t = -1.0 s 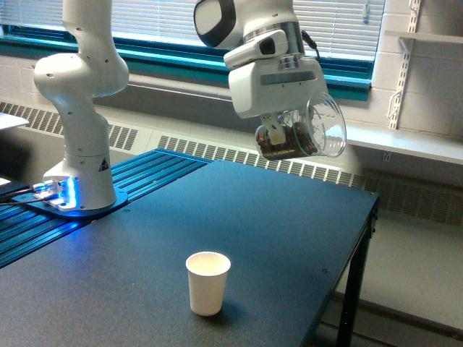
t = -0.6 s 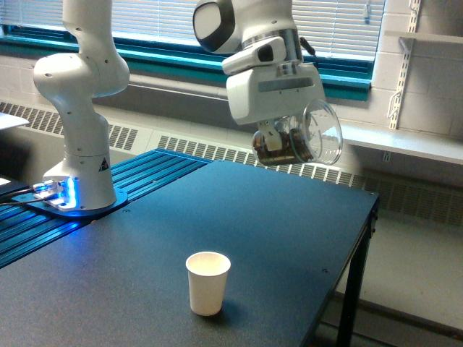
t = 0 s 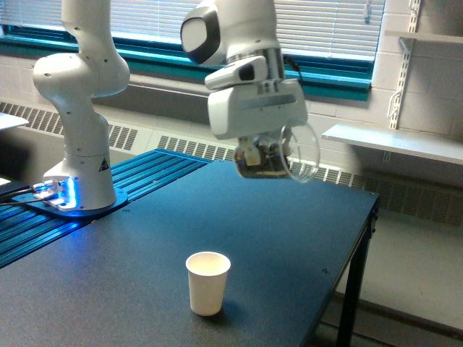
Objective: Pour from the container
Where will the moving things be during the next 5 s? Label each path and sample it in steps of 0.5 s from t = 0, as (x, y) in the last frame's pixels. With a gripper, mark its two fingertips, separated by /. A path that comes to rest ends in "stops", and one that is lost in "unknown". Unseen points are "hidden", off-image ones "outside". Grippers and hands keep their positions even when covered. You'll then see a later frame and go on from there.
clear plastic cup: (279, 154) (252, 170) (224, 187) (206, 200) (188, 213) (182, 220) (178, 226) (178, 229) (179, 231) (177, 230) (175, 229)
brown almonds: (262, 161) (239, 176) (209, 192) (193, 204) (176, 215) (171, 221) (170, 229) (173, 236) (176, 238) stops
gripper: (271, 162)/(274, 161) (246, 177)/(249, 176) (217, 193)/(220, 192) (193, 206)/(196, 205) (181, 214)/(184, 213) (174, 220)/(177, 219) (170, 225)/(174, 224) (169, 228)/(173, 228) (172, 228)/(175, 227) (168, 227)/(171, 226) (166, 226)/(170, 225)

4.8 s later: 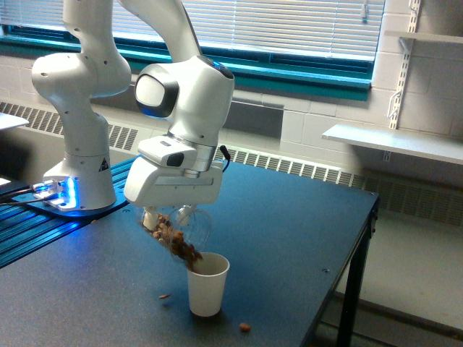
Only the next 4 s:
clear plastic cup: (175, 230) (175, 228) (176, 226) (178, 224) (179, 222) stops
brown almonds: (173, 239) (174, 241) (173, 239) (173, 236) (172, 234) (171, 231) (178, 235) (192, 257) (205, 282)
gripper: (167, 226)/(170, 226) (167, 225)/(170, 224) (168, 223)/(171, 222) (167, 221)/(170, 221) (170, 219)/(173, 219) stops

